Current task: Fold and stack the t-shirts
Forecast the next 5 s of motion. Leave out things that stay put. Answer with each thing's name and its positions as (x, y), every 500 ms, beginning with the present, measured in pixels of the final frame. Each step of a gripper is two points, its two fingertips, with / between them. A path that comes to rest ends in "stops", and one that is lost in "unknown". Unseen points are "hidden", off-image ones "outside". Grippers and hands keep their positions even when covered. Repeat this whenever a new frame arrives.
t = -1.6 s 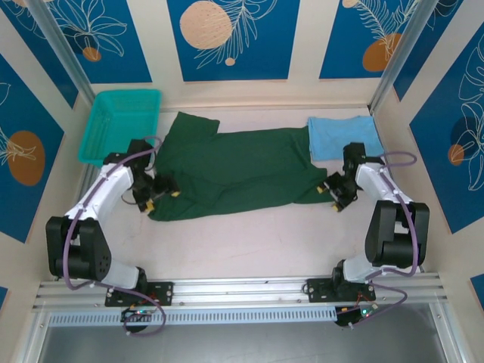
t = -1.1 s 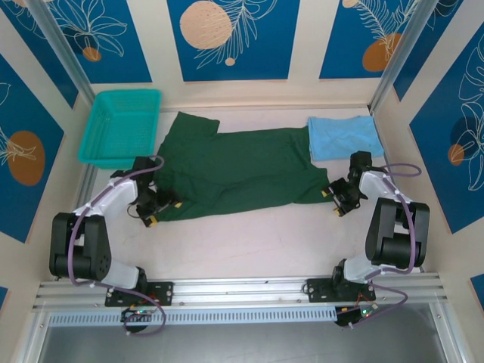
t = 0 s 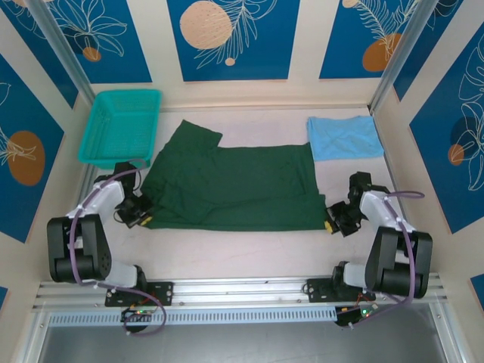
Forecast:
dark green t-shirt: (230, 184) (228, 188) (226, 193) stops
robot's left gripper: (147, 221)/(147, 221) (131, 226)/(144, 216) (150, 208)/(167, 196) (140, 231)/(157, 220) (139, 217)/(158, 203) (152, 209)/(166, 197) (153, 213)/(164, 207) (156, 213)/(162, 209) (161, 198)/(161, 198) (169, 181)/(171, 180) (176, 164)/(189, 152)
robot's right gripper: (329, 228)/(329, 228) (338, 227)/(345, 240) (309, 186)/(318, 193) (312, 189)/(320, 196) (318, 177)/(328, 185) (265, 189)/(276, 194) (230, 211)/(237, 212) (228, 213)/(236, 213) (230, 213)/(237, 214) (240, 210)/(247, 212) (261, 200)/(268, 204)

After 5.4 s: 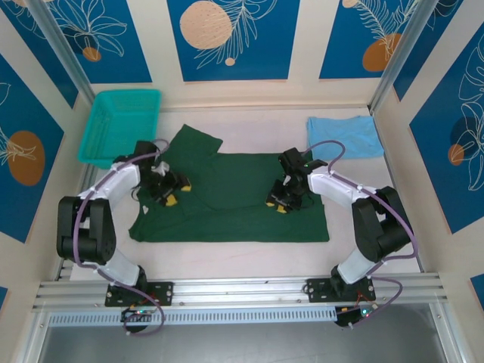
robot's left gripper: (178, 199)/(189, 189) (186, 218)/(195, 210) (187, 213)/(193, 209) (182, 216)/(192, 211) (185, 217)/(192, 213) (192, 211)/(192, 211) (201, 197)/(201, 197) (210, 182)/(213, 182) (205, 185)/(221, 183) (204, 186)/(216, 184) (209, 187)/(216, 186)
robot's right gripper: (270, 204)/(277, 208) (271, 203)/(278, 207) (272, 205)/(279, 208) (272, 205)/(279, 208) (273, 207)/(280, 210) (274, 207)/(280, 210) (275, 206)/(281, 210) (283, 206)/(289, 210) (288, 207)/(295, 211) stops

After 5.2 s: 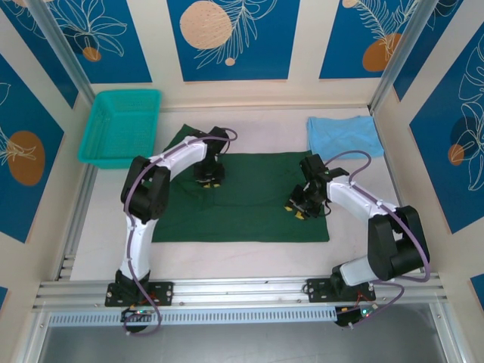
robot's left gripper: (211, 186)/(215, 186) (210, 188)/(214, 188) (216, 188)/(216, 188) (212, 185)/(223, 188) (184, 168)/(201, 167) (162, 233)/(177, 229) (160, 242)/(175, 235) (159, 241)/(178, 230) (178, 134)/(195, 127) (177, 132)/(192, 131) (180, 130)/(193, 129)
robot's right gripper: (290, 209)/(296, 214) (291, 210)/(297, 215) (291, 210)/(298, 215) (292, 210)/(299, 215) (304, 210)/(310, 216) (305, 231)/(311, 237) (315, 237)/(318, 243) (324, 240)/(328, 249) (320, 180)/(328, 194) (315, 154)/(325, 165) (315, 156)/(325, 167)

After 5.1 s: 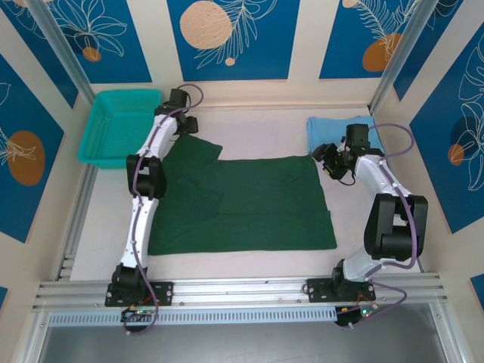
robot's left gripper: (180, 130)/(193, 129) (180, 131)/(190, 130) (180, 133)/(188, 131) (183, 132)/(183, 132) (186, 133)/(186, 133) (195, 123)/(195, 123) (193, 129)/(193, 129) (193, 129)/(193, 129) (193, 129)/(193, 129) (191, 125)/(191, 125) (186, 135)/(186, 135)
robot's right gripper: (315, 157)/(324, 168) (316, 152)/(326, 163) (318, 149)/(327, 160) (316, 151)/(326, 161) (308, 150)/(317, 156) (308, 152)/(315, 155) (308, 153)/(314, 156) (309, 156)/(313, 158) (310, 157)/(310, 157) (312, 154)/(312, 154) (315, 164)/(315, 164)

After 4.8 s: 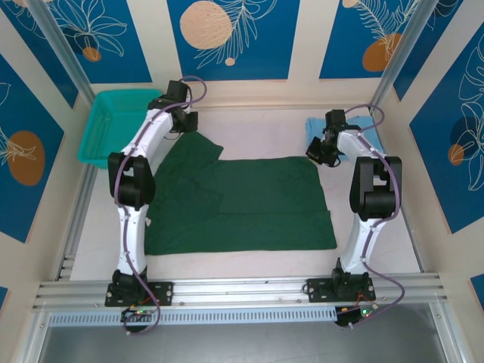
dark green t-shirt: (230, 201) (231, 205) (232, 214) (232, 212) (232, 209) (229, 201) (233, 208) (233, 216) (233, 217) (235, 217) (245, 216)
robot's left gripper: (191, 127)/(191, 127) (178, 147)/(178, 147) (166, 187)/(166, 187) (161, 198)/(161, 198) (165, 152)/(165, 152) (166, 130)/(166, 130) (160, 163)/(160, 163) (133, 200)/(145, 194) (159, 187)/(169, 183) (160, 196)/(168, 193) (152, 191)/(161, 189)
robot's right gripper: (312, 159)/(312, 159) (320, 171)/(320, 171) (323, 187)/(323, 187) (326, 190)/(326, 190) (326, 166)/(326, 166) (319, 154)/(319, 154) (327, 168)/(327, 168) (335, 192)/(339, 200) (310, 178)/(314, 183) (304, 190)/(309, 194) (317, 188)/(323, 197)

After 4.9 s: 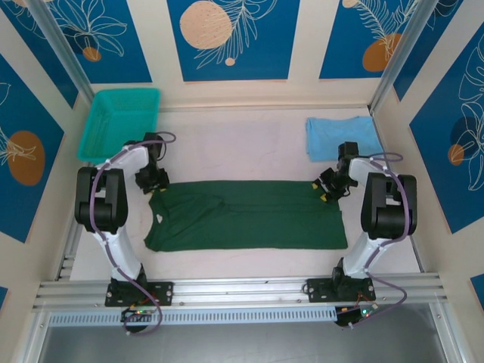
robot's left gripper: (152, 192)/(160, 190) (167, 165)/(179, 162) (194, 179)/(205, 176) (195, 194)/(203, 192) (190, 192)/(198, 190) (190, 192)/(198, 190) (190, 192)/(198, 190) (190, 191)/(198, 189) (189, 179)/(198, 176) (182, 195)/(191, 193) (179, 181)/(195, 176)
robot's right gripper: (316, 188)/(322, 196) (332, 176)/(340, 189) (313, 186)/(320, 194) (231, 183)/(238, 185) (211, 188)/(218, 189) (213, 201)/(216, 202) (222, 210)/(223, 209) (234, 223)/(238, 222) (234, 193)/(240, 195) (226, 214)/(232, 216) (289, 184)/(299, 192)

